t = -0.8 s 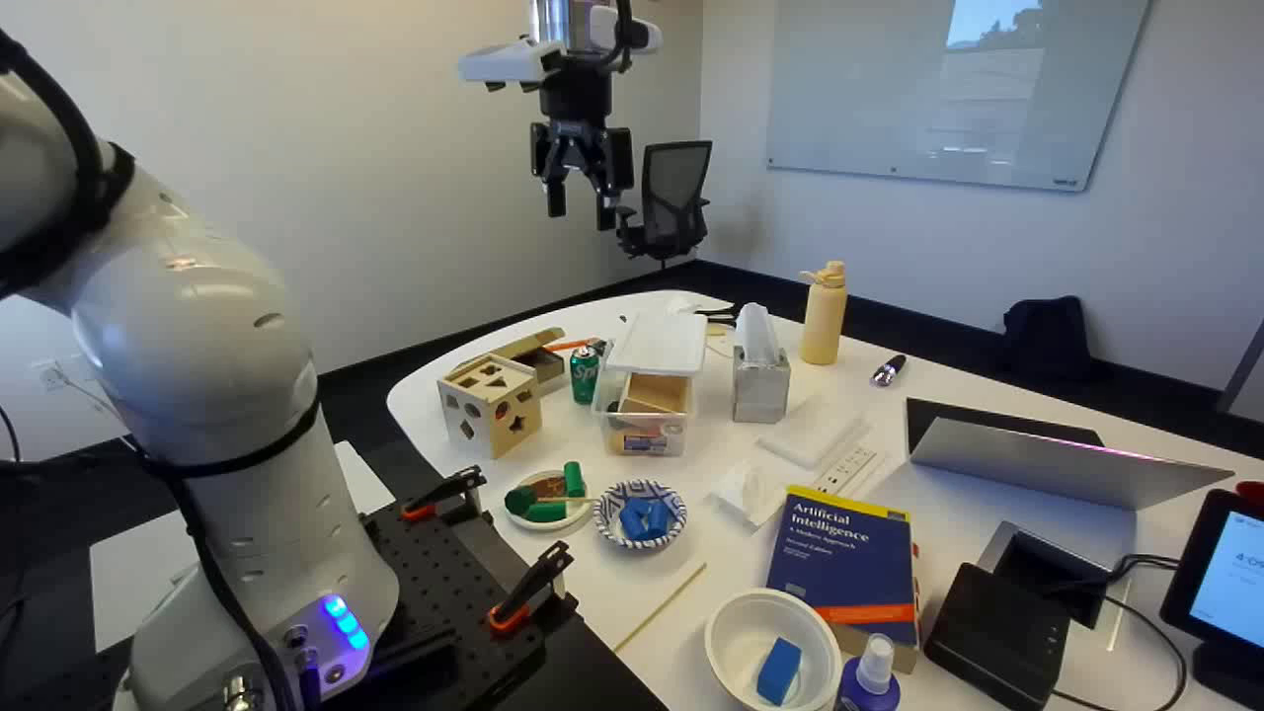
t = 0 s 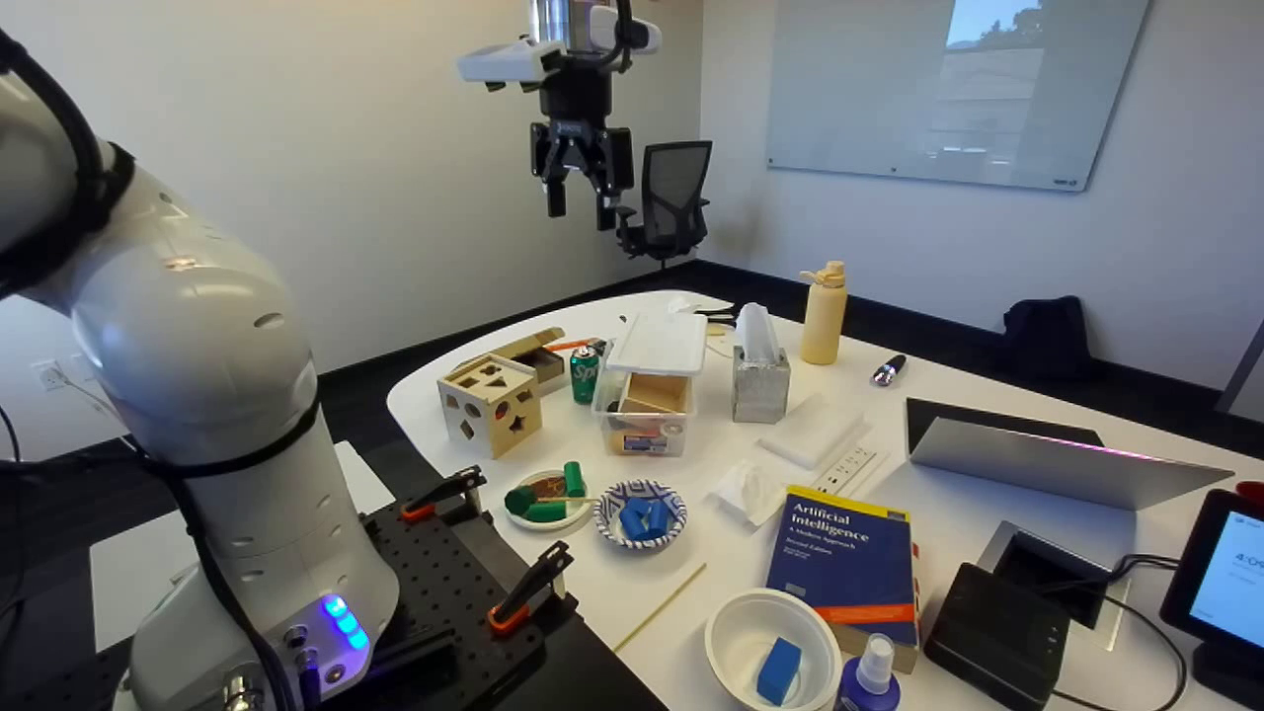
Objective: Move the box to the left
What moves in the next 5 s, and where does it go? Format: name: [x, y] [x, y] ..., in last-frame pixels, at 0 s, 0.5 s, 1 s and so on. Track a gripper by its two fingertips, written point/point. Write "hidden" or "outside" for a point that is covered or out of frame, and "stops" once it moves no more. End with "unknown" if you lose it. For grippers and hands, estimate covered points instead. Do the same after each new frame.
gripper: [607, 229]/[560, 216] [605, 230]/[558, 218] [487, 295]/[435, 279] [390, 332]/[331, 326] [381, 366]/[322, 366] [381, 365]/[322, 366] [395, 367]/[336, 370] [449, 376]/[397, 383] [457, 392]/[408, 401] [464, 379]/[418, 391] [477, 385]/[445, 395]

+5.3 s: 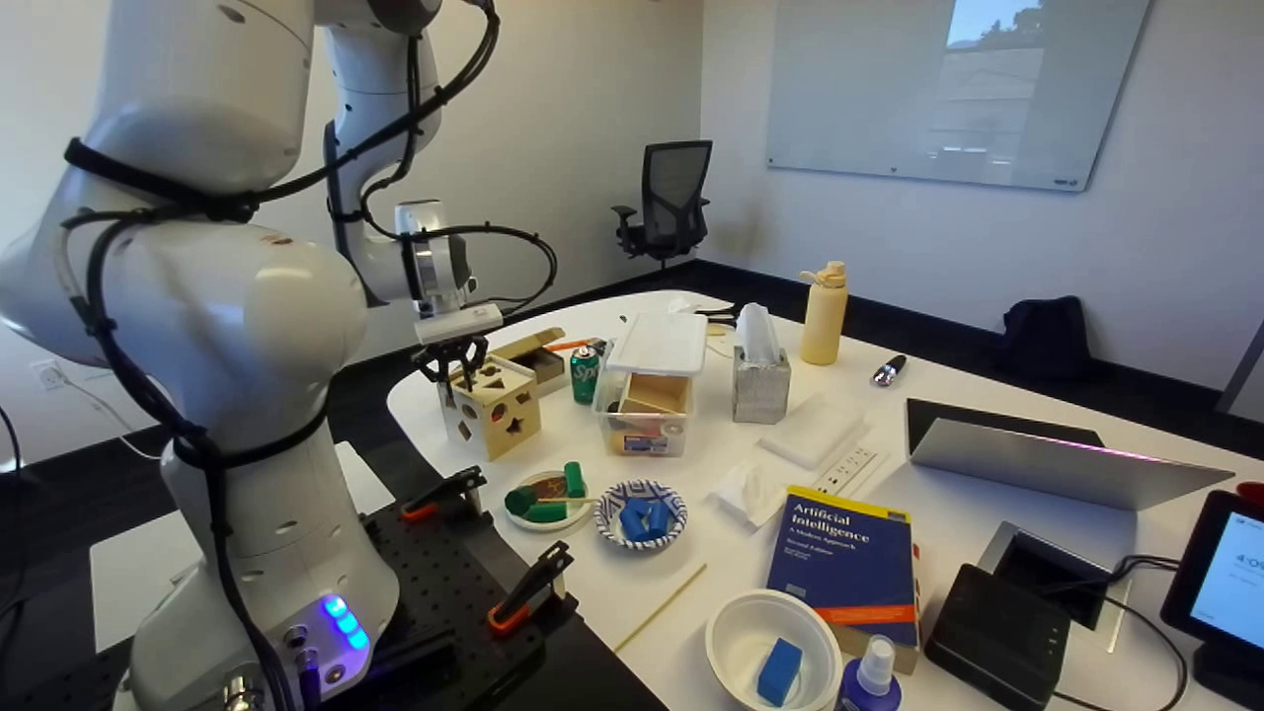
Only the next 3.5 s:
wooden shape sorter box: [492, 407] [501, 409] [515, 411] [531, 416] [547, 422] [546, 433] stops
gripper: [468, 388]/[450, 394] [466, 391]/[460, 393] [481, 391]/[475, 393] [508, 393]/[502, 395] [513, 401]/[507, 403] [515, 416]/[489, 421] [501, 401]/[453, 406] [507, 357]/[458, 364]

